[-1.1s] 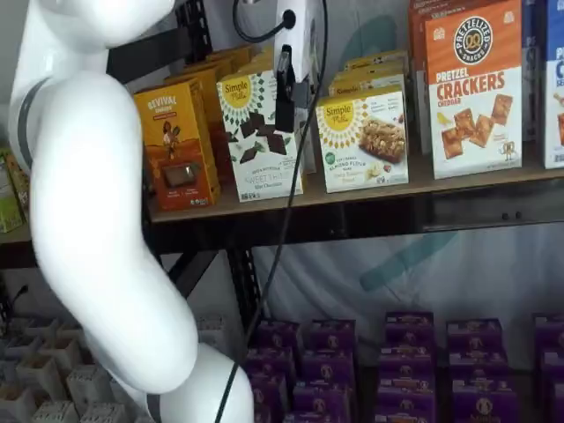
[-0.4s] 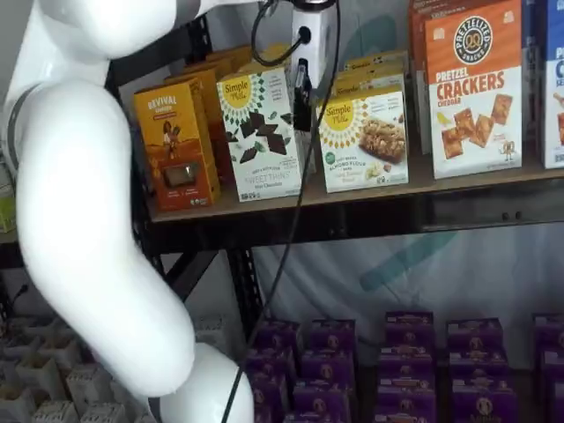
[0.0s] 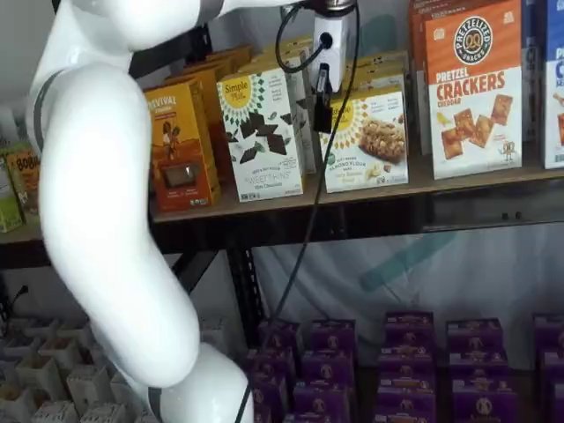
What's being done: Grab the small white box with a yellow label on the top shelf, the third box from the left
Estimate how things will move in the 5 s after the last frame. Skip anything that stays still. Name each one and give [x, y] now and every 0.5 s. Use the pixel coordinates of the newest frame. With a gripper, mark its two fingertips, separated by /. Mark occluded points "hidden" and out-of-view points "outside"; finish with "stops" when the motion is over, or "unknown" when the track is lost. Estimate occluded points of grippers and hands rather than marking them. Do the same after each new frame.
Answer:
white and yellow almond flour bar box: [363, 140] [363, 140] [363, 140] [363, 140] [363, 140] [362, 141] [362, 141] [361, 142] [352, 155] [343, 167] [333, 180]
gripper: [324, 130]/[334, 96] [331, 136]/[340, 107] [331, 139]/[339, 115] [328, 138]/[336, 116] [328, 135]/[335, 117] [329, 133]/[334, 118] [329, 132]/[333, 120] [328, 132]/[331, 122] [323, 133]/[327, 124] [312, 140]/[317, 131] [300, 156]/[305, 147]

